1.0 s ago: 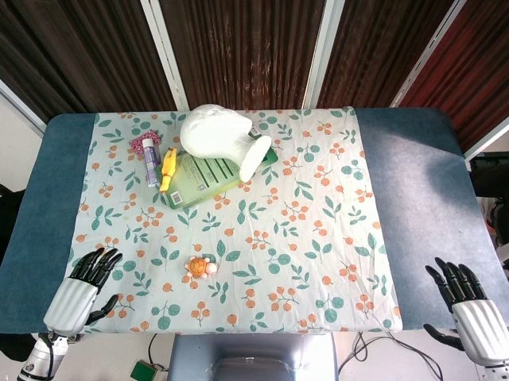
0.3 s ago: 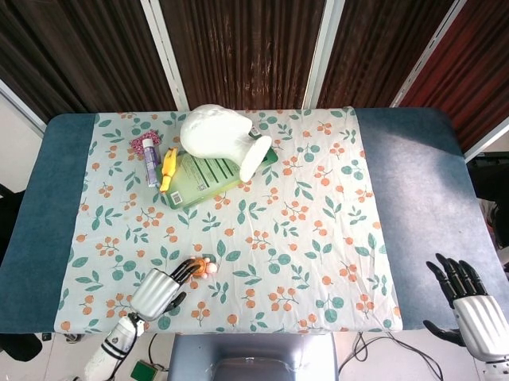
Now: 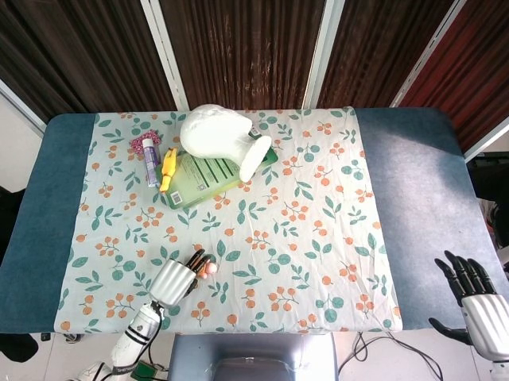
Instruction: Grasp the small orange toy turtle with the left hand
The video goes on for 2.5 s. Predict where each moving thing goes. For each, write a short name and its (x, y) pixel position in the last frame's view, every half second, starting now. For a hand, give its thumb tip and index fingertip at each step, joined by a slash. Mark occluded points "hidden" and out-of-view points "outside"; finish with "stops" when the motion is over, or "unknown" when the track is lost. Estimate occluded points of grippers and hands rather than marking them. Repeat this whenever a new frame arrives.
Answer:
left robot hand: (196, 283)/(210, 257) (195, 274)/(201, 256) (196, 272)/(205, 251) (194, 271)/(206, 246) (197, 272)/(202, 255) (198, 273)/(203, 257)

